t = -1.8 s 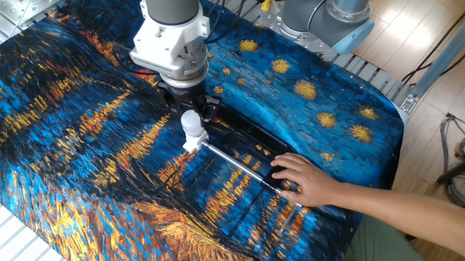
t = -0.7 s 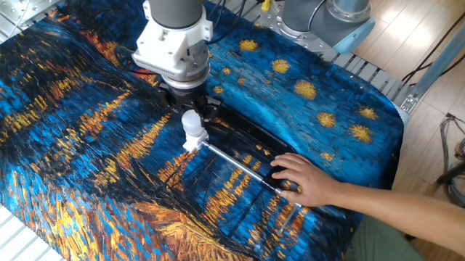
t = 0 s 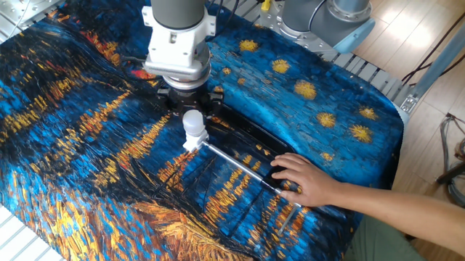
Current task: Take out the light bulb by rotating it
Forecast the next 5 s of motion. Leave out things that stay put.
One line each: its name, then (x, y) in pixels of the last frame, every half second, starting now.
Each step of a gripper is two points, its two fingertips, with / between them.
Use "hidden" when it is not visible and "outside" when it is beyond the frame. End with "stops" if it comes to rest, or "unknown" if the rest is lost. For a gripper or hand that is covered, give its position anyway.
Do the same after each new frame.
white light bulb: (193, 122) (194, 121) (192, 121) (191, 122) (190, 124) (187, 130) (189, 130) (190, 129) (190, 127) stops
gripper: (195, 120)/(187, 119) (191, 119)/(184, 120) (186, 120)/(180, 121) (182, 123)/(177, 125) (192, 119)/(166, 128) (195, 116)/(165, 127) (199, 113)/(168, 120) (202, 115)/(173, 115) (203, 120)/(176, 113) (203, 123)/(179, 114) (203, 127)/(181, 117)

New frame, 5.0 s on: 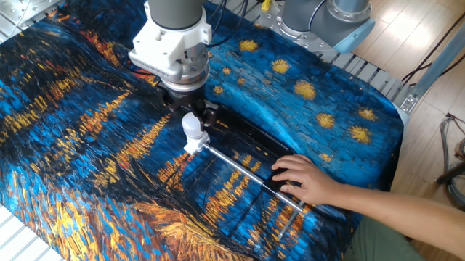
gripper: (203, 127)/(181, 117) (205, 128)/(185, 118) (203, 127)/(187, 118) (199, 125)/(189, 119) (196, 125)/(189, 121) (197, 125)/(190, 122) (199, 124)/(191, 123) (195, 122)/(188, 122) (191, 122)/(184, 123) (187, 125)/(180, 127) (184, 129)/(178, 131)

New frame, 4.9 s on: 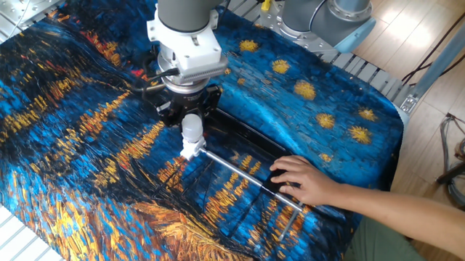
gripper: (184, 128)/(178, 130) (188, 129)/(175, 134) (191, 127)/(174, 134) (192, 125)/(172, 134) (194, 123)/(171, 133) (196, 119)/(172, 129) (200, 113)/(174, 117) (202, 113)/(177, 110) (207, 117)/(184, 110) (208, 123)/(187, 114) (207, 127)/(188, 118)

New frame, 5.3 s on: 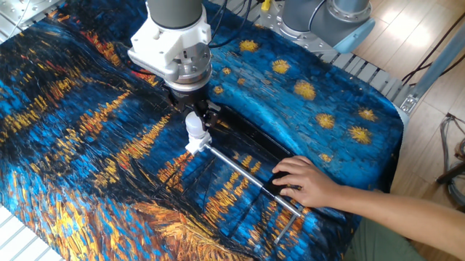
white light bulb: (195, 124) (194, 124) (194, 125) (194, 125) (195, 125) (196, 122) (195, 119) (193, 117) (190, 124) (188, 129) (185, 133)
gripper: (206, 127)/(188, 118) (202, 126)/(188, 119) (196, 125)/(186, 119) (195, 125)/(184, 121) (196, 125)/(184, 122) (195, 122)/(183, 121) (193, 117)/(181, 118) (190, 115)/(178, 116) (186, 123)/(175, 126) (183, 129)/(171, 133) (191, 123)/(162, 136)

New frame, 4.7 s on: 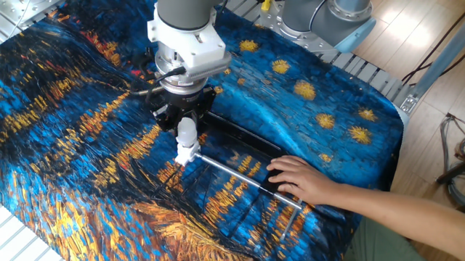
white light bulb: (187, 130) (184, 135) (186, 134) (191, 129) (196, 123) (197, 123) (197, 123) (195, 124) stops
gripper: (188, 126)/(164, 136) (192, 121)/(164, 134) (198, 116)/(170, 120) (208, 120)/(182, 117) (209, 125)/(185, 119) (209, 127)/(190, 120) (206, 127)/(191, 120) (202, 127)/(189, 122) (200, 130)/(187, 127) (196, 128)/(184, 127) (189, 127)/(178, 128)

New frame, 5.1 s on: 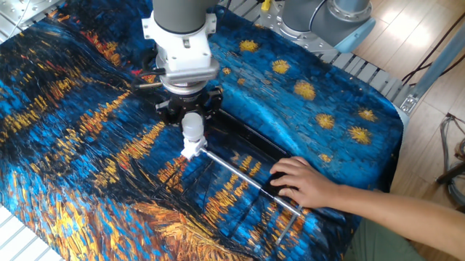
white light bulb: (193, 125) (189, 130) (187, 134) (186, 136) (191, 130) (197, 123) (197, 123) (197, 123) (197, 123) (195, 124) (194, 126)
gripper: (188, 127)/(177, 129) (183, 130)/(172, 133) (188, 129)/(167, 137) (194, 125)/(166, 137) (202, 121)/(173, 126) (209, 125)/(184, 122) (208, 127)/(187, 120) (206, 127)/(189, 119) (201, 125)/(190, 120) (196, 126)/(189, 122) (195, 127)/(188, 125)

